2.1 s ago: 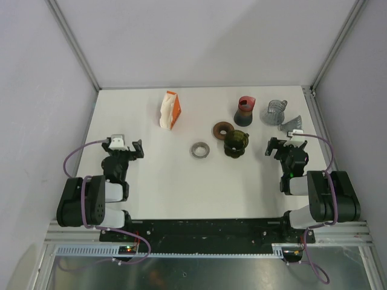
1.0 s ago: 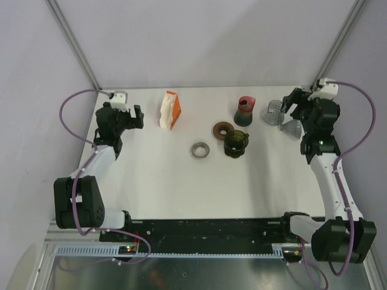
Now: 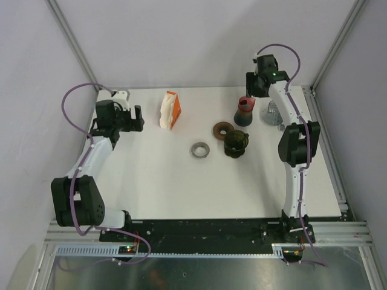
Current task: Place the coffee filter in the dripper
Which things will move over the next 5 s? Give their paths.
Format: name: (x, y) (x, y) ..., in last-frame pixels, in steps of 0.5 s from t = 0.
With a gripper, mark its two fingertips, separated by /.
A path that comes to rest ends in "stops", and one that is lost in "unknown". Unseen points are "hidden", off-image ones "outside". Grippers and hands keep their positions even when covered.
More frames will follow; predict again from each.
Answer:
dark carafe with red rim: (244, 112) (244, 112) (241, 111) (241, 111) (241, 107) (230, 105) (182, 145) (174, 173) stops
robot's right gripper: (249, 96)/(260, 96) (253, 102)/(254, 102) (250, 101)/(251, 101) (249, 105)/(252, 104) (247, 105)/(248, 105) (245, 83)/(246, 83) (184, 135)/(185, 134) (173, 164)/(174, 162) (173, 168)/(174, 166) (169, 170)/(173, 160) (179, 142)/(191, 126)

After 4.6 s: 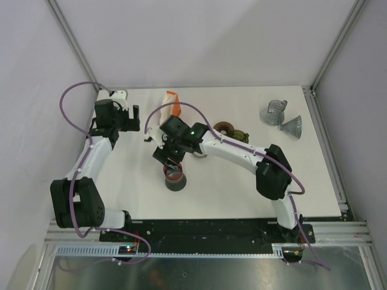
olive green dripper: (236, 143) (236, 143) (236, 143) (236, 143) (235, 143) (222, 146) (193, 152) (173, 160) (171, 163) (167, 158) (167, 158)
robot's right gripper: (168, 168)/(173, 156) (195, 125)/(210, 113) (242, 122)/(256, 121) (242, 137)/(252, 136) (245, 143)/(249, 142) (244, 140)/(244, 140) (203, 133)/(203, 133) (177, 155)/(177, 155) (177, 156)/(177, 156) (172, 149)/(172, 149) (174, 152)/(174, 151)

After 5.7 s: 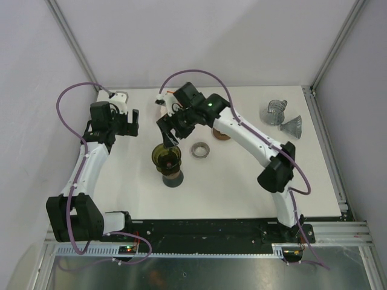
white paper coffee filter: (166, 111) (166, 111) (166, 111) (166, 111) (166, 111) (166, 111) (165, 111) (165, 111) (160, 107) (153, 102) (151, 101)
robot's left gripper: (117, 122)/(137, 126) (134, 109)/(148, 113) (154, 108)/(156, 109) (162, 104)/(167, 106) (165, 99)/(169, 101) (166, 98)/(169, 100) (167, 103)/(169, 104) (166, 103)/(166, 103) (159, 94)/(159, 94) (147, 88)/(147, 88) (146, 96)/(146, 96)
robot's right gripper: (165, 146)/(176, 136) (215, 108)/(229, 102) (230, 105)/(245, 102) (228, 107)/(242, 106) (228, 107)/(242, 107) (228, 108)/(242, 107) (227, 109)/(240, 108) (226, 110)/(240, 108) (224, 111)/(238, 110) (191, 119)/(209, 113) (148, 108)/(166, 99)

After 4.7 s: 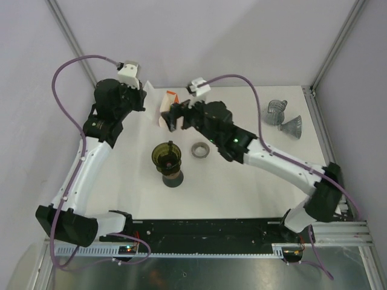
white paper coffee filter: (149, 100) (152, 102) (155, 104) (171, 112) (169, 143) (169, 146) (168, 148) (168, 149) (168, 150) (167, 152) (165, 152)
robot's left gripper: (146, 92)/(146, 92) (147, 97)/(147, 97) (148, 103)/(148, 103) (120, 95)/(142, 104) (122, 110)/(142, 117) (133, 119)/(150, 127) (148, 134)/(160, 141) (148, 139)/(159, 146) (145, 137)/(158, 145) (132, 127)/(148, 135) (121, 127)/(138, 132)
robot's right gripper: (163, 112)/(182, 103) (150, 109)/(163, 103) (169, 104)/(169, 104) (180, 108)/(180, 108) (177, 148)/(177, 148) (173, 149)/(173, 149) (170, 150)/(171, 149) (167, 147)/(172, 143) (167, 133)/(173, 128) (165, 148)/(165, 148) (164, 159)/(164, 159)

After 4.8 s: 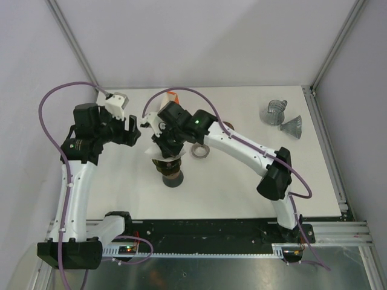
dark carafe with red rim: (172, 173) (172, 173) (172, 173) (172, 173) (172, 173) (172, 173) (172, 173) (172, 173) (172, 173) (166, 169) (157, 162)
olive green dripper: (167, 158) (167, 158) (167, 158) (167, 158) (167, 158) (167, 158) (167, 158) (167, 158) (167, 158) (160, 153) (151, 146)
white paper coffee filter: (165, 152) (165, 154) (165, 155) (165, 155) (165, 155) (166, 154) (166, 154) (166, 154) (166, 154) (158, 148) (148, 141)
robot's left gripper: (122, 127)/(140, 133) (119, 126)/(137, 132) (119, 126)/(137, 131) (128, 128)/(140, 131) (132, 130)/(143, 132) (133, 131)/(144, 133) (124, 130)/(136, 131) (119, 129)/(132, 130) (118, 128)/(131, 129) (117, 128)/(130, 128) (111, 124)/(126, 124)
robot's right gripper: (164, 157)/(164, 157) (167, 162)/(167, 162) (168, 164)/(168, 164) (168, 162)/(168, 162) (165, 156)/(165, 156) (160, 143)/(162, 139) (211, 138)/(217, 133) (199, 173)/(199, 173) (186, 184)/(186, 184) (172, 178)/(172, 178) (159, 172)/(159, 172)

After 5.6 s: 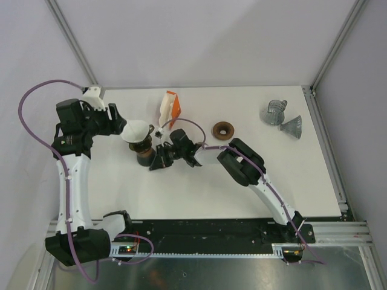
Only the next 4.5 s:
clear glass server: (274, 113) (274, 113) (274, 113) (274, 113) (274, 113) (272, 114) (267, 116) (239, 130) (206, 154) (196, 172)
robot's left gripper: (110, 120)/(125, 121) (115, 113)/(130, 115) (137, 106)/(155, 114) (140, 105)/(159, 114) (139, 105)/(158, 114) (138, 105)/(157, 114) (139, 106)/(158, 114) (139, 107)/(158, 116) stops
robot's right gripper: (151, 169)/(151, 169) (169, 164)/(171, 163) (221, 115)/(240, 111) (281, 92)/(296, 94) (280, 106)/(290, 107) (281, 110)/(284, 110) (278, 114)/(278, 114) (251, 109)/(252, 109) (204, 152)/(204, 152) (199, 166)/(200, 166)

